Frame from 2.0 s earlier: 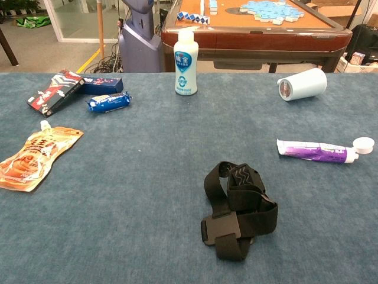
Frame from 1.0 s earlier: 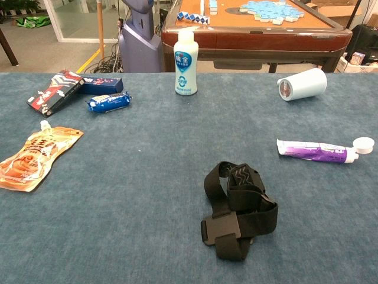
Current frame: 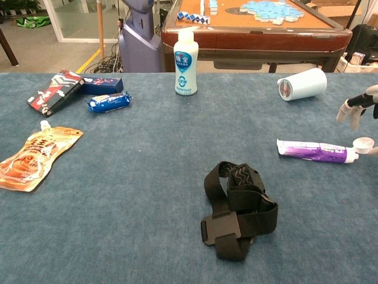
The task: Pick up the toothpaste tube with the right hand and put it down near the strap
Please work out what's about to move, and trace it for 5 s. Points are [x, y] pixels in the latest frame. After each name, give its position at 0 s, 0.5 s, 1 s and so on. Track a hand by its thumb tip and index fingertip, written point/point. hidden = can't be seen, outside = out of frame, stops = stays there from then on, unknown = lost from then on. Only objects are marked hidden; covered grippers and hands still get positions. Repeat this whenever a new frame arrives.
purple and white toothpaste tube: [324, 151] [324, 153] [322, 160] [314, 166] [314, 166] [314, 166] [308, 164] [296, 156] [292, 154] stops
right robot hand: [370, 152]/[339, 120] [369, 172]/[338, 138] [370, 189]/[335, 148] [355, 192]/[315, 147] [352, 162]/[318, 122] [340, 170]/[306, 131] [321, 175]/[287, 139] [292, 169]/[264, 132] [290, 160]/[269, 128] [292, 162]/[282, 145] [290, 162]/[283, 147]

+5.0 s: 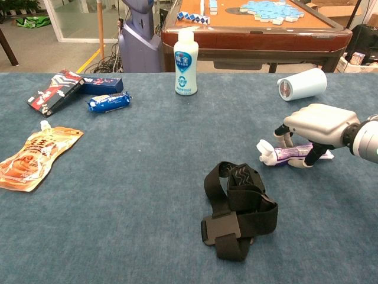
purple and white toothpaste tube: [293, 154] [295, 148] [289, 120] [255, 118] [228, 131] [223, 130] [223, 122] [228, 115] [220, 118] [180, 124] [142, 114]
left robot hand: outside outside [9, 129]/[58, 76] [69, 140]/[122, 104] [119, 145]/[172, 115] [129, 151]/[181, 122] [123, 155]/[171, 129] [113, 140]/[161, 112] [92, 77]/[113, 58] [77, 0]/[109, 32] [96, 0]/[124, 31]
right robot hand: [290, 162]/[283, 147] [289, 154]/[283, 139] [283, 127]/[274, 112] [250, 124]/[239, 109] [223, 137]/[213, 122] [219, 137]/[209, 123] [217, 127]/[208, 113] [223, 121]/[214, 105] [216, 122]/[211, 104] [175, 127]/[176, 108] [135, 117]/[140, 99]

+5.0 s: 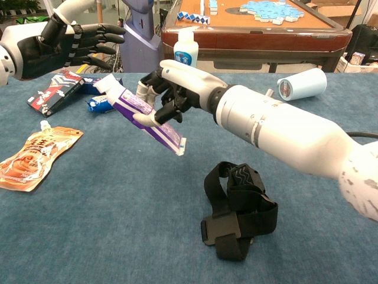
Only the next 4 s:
purple and white toothpaste tube: [142, 114] [123, 111] [117, 112] [117, 112] [131, 119] [164, 136] [177, 167] stops
left robot hand: [96, 0]/[124, 31] [105, 4]/[134, 30] [116, 11]/[142, 35] [118, 11]/[144, 33] [111, 6]/[139, 30] [96, 4]/[126, 26] [80, 8]/[111, 30] [51, 80]/[60, 34] outside
right robot hand: [135, 117]/[140, 99] [116, 112]/[123, 96] [111, 113]/[118, 98] [109, 112]/[117, 97] [123, 120]/[129, 105] [157, 138]/[157, 122] [180, 151]/[161, 123] [242, 91]/[225, 62] outside

